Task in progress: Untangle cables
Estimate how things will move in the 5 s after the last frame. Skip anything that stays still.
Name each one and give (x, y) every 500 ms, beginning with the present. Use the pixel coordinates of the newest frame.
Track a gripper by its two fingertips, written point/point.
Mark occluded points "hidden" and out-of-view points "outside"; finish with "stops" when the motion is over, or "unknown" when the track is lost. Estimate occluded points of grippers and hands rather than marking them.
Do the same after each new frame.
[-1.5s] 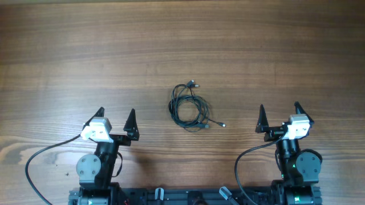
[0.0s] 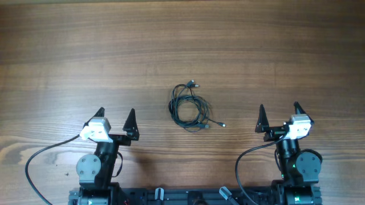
tangled black cables: (189, 108) (189, 108) (189, 108) (189, 108) (189, 108) (189, 108) (191, 108) (198, 105) (204, 102) (211, 102) (214, 104)
robot's left gripper: (104, 108)/(132, 110) (102, 111)/(130, 110) (100, 114)/(129, 107) (107, 110)/(134, 103) (126, 95)/(149, 90) (155, 113)/(171, 109) (165, 116)/(177, 114) (173, 118)/(173, 118) (183, 105)/(183, 105) (199, 101)/(199, 101) (202, 101)/(202, 101)
robot's right gripper: (262, 105)/(294, 103) (260, 107)/(292, 105) (256, 109)/(286, 107) (258, 100)/(288, 100) (256, 91)/(286, 92) (256, 91)/(285, 92) (255, 91)/(284, 92) (253, 91)/(281, 93) (237, 97)/(256, 99) (216, 104)/(234, 105) (225, 108)/(229, 108)

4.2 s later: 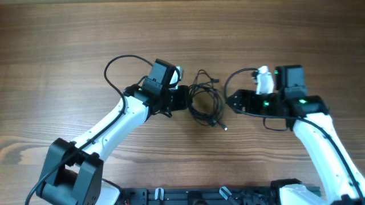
tangled black cables: (206, 101) (214, 102) (213, 105) (219, 106) (214, 106) (205, 106) stops
robot's left gripper: (192, 101)/(192, 101) (201, 101)/(201, 101) (195, 104)/(195, 104) (164, 94)/(170, 90) (179, 104)/(188, 101) (185, 104)/(191, 102) (186, 106)/(192, 104) (192, 110)/(192, 110) (159, 86)/(159, 86) (168, 98)/(176, 94) (189, 115)/(198, 113)
robot's right gripper: (226, 101)/(245, 103) (219, 105)/(236, 107) (226, 109)/(227, 109) (235, 107)/(235, 108) (231, 108)/(231, 108) (217, 106)/(218, 106) stops

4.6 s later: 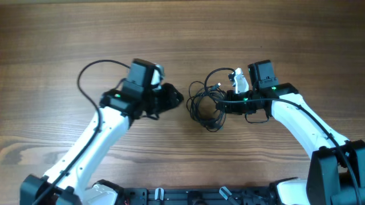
robot's left gripper: (173, 102)/(183, 98) (190, 115)/(197, 114) (178, 102)/(178, 102) (149, 93)/(161, 85) (180, 110)/(191, 107) (189, 116)/(194, 115) (191, 112)/(191, 112) (184, 106)/(185, 106) (181, 106)/(183, 105) (182, 103)/(186, 102) (187, 105)/(190, 104)

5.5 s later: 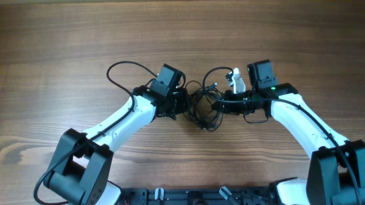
tangled black cables: (203, 106) (204, 106) (204, 108) (204, 110) (203, 109) (198, 105) (200, 105) (216, 114) (203, 112) stops
robot's left gripper: (187, 106)/(189, 105) (190, 107)/(190, 107) (175, 102)/(175, 102) (149, 93)/(153, 89) (169, 104)/(175, 102) (165, 105)/(178, 100) (169, 110)/(178, 107) (168, 111)/(177, 107) (170, 104)/(179, 101) (169, 102)/(183, 97) (180, 108)/(193, 106)
robot's right gripper: (213, 107)/(214, 107) (213, 107)/(214, 107) (213, 108)/(214, 108) (216, 108)/(217, 108) (207, 107)/(207, 107) (203, 104)/(203, 104) (205, 101)/(206, 101) (243, 123)/(247, 125) (214, 107)/(216, 108) (236, 114)/(251, 119) (243, 106)/(259, 111)

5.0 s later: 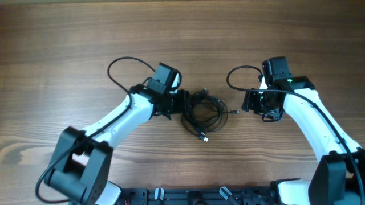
tangled black cables: (205, 113) (206, 113) (207, 112) (204, 103) (200, 94) (191, 98) (192, 97) (187, 95) stops
robot's left gripper: (180, 108)/(193, 106) (192, 114)/(196, 114) (199, 101)/(199, 101) (183, 67)/(183, 67) (193, 69)/(193, 69) (198, 67)/(198, 67) (181, 78)/(181, 78) (157, 89)/(174, 84) (160, 95)/(174, 90) (165, 93)/(182, 93) (183, 96)/(183, 96)
robot's right gripper: (243, 106)/(259, 111) (241, 106)/(257, 111) (241, 106)/(256, 111) (230, 101)/(245, 105) (215, 85)/(226, 87) (200, 88)/(207, 88) (217, 100)/(217, 100) (221, 100)/(224, 101) (220, 102)/(225, 103) (220, 102)/(226, 103) (216, 98)/(224, 99)

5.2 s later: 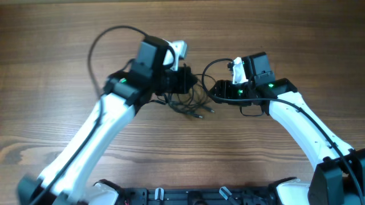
tangled black cables: (185, 95) (183, 97) (169, 103) (171, 104) (174, 107) (178, 114) (182, 113) stops
robot's left gripper: (196, 79)/(196, 79) (191, 70)/(191, 70) (171, 61)/(171, 61) (182, 48)/(182, 48) (174, 65)/(174, 65) (207, 88)/(207, 88) (198, 95)/(215, 93) (160, 97)/(180, 92) stops
robot's right gripper: (209, 94)/(224, 96) (210, 90)/(212, 91) (205, 93)/(214, 96) (184, 93)/(198, 97) (201, 99)/(218, 101) (229, 90)/(248, 94) (224, 100)/(246, 103) (219, 100)/(239, 103) (215, 93)/(231, 94) (211, 93)/(225, 95) (207, 96)/(214, 97)

